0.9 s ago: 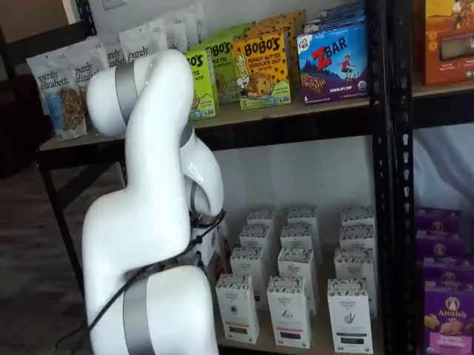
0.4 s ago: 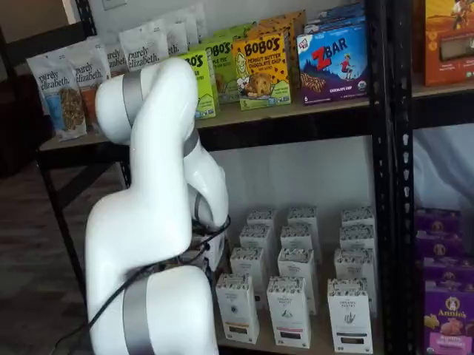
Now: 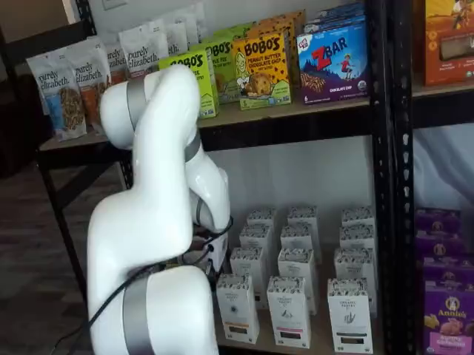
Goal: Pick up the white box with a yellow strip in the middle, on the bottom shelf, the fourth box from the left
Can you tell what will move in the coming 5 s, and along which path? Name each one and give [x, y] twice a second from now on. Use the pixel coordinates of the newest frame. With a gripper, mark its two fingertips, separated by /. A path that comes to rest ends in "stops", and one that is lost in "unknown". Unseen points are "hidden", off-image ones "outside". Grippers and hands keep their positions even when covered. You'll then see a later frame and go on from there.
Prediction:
gripper: [212, 283]/[220, 260] [219, 281]/[227, 258] [225, 282]/[232, 259] [228, 283]/[235, 261] [232, 288]/[238, 266] [234, 291]/[240, 269] [235, 294]/[241, 272] [235, 293]/[240, 275] [235, 292]/[240, 275] [236, 289]/[239, 276] [235, 289]/[238, 276]

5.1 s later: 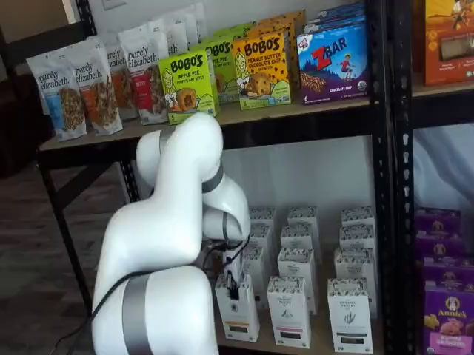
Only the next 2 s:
white box with yellow strip: [237, 307] [234, 309] [230, 313] [225, 319] [222, 322]
gripper: [234, 289]/[238, 276] [232, 290]/[235, 278] [227, 295]/[231, 282] [221, 300]/[225, 287] [217, 304]/[222, 291]

